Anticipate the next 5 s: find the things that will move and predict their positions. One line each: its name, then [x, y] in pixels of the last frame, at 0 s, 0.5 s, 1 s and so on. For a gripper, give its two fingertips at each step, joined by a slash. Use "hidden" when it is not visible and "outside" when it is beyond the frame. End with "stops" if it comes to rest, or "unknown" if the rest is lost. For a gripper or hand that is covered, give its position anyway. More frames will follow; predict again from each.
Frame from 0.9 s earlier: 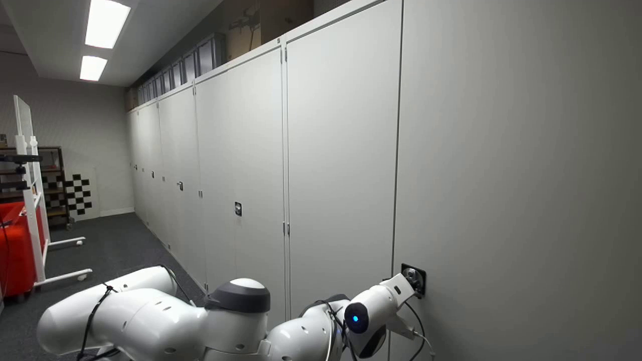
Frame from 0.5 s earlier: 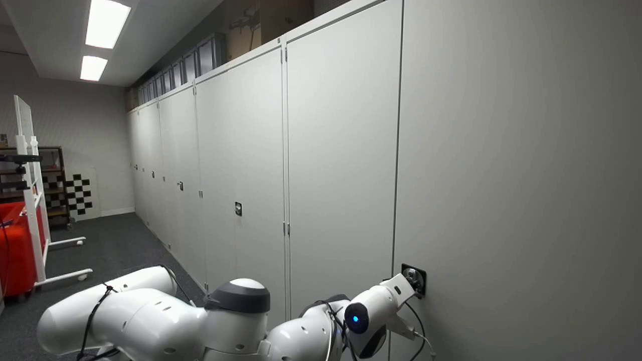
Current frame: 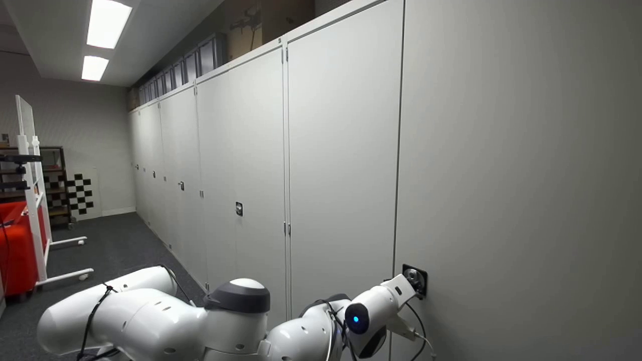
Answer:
gripper: [418, 284]/[409, 282] [430, 290]/[410, 284] [447, 325]/[422, 312] [459, 345]/[433, 328] [459, 342]/[433, 322] [440, 337]/[416, 315] [393, 315]/[370, 295] [349, 289]/[325, 274] [322, 256]/[296, 246] [310, 239]/[284, 234] [304, 230]/[278, 226]

